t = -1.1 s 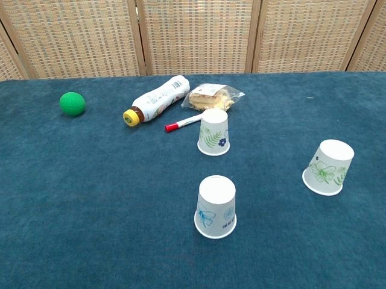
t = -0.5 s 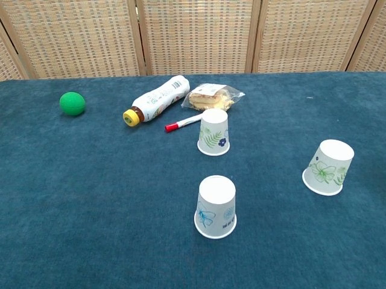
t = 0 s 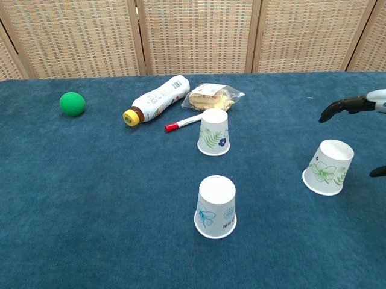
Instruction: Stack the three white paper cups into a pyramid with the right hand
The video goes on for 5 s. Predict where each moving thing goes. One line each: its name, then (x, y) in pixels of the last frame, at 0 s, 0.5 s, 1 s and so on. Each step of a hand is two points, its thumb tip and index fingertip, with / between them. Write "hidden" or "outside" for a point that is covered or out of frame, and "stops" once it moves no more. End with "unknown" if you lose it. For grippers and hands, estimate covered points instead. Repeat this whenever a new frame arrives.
white paper cup with green flower: (328, 167) (328, 166) (299, 125) (268, 125) (257, 130) stops
white paper cup with blue flowers: (216, 207) (216, 207) (216, 207) (216, 207) (216, 207) (216, 207) (218, 207) (224, 208) (226, 115) (234, 93) (237, 101)
five-fingered robot hand: (370, 175)/(320, 121) (341, 170)/(322, 143) (308, 129)/(293, 105) (274, 127)/(258, 106) (271, 147)/(234, 114) (285, 173)/(216, 120) (252, 227)/(187, 183) (242, 219)/(212, 191) (239, 124)/(221, 95) (244, 99)/(228, 71) (250, 96)/(229, 68)

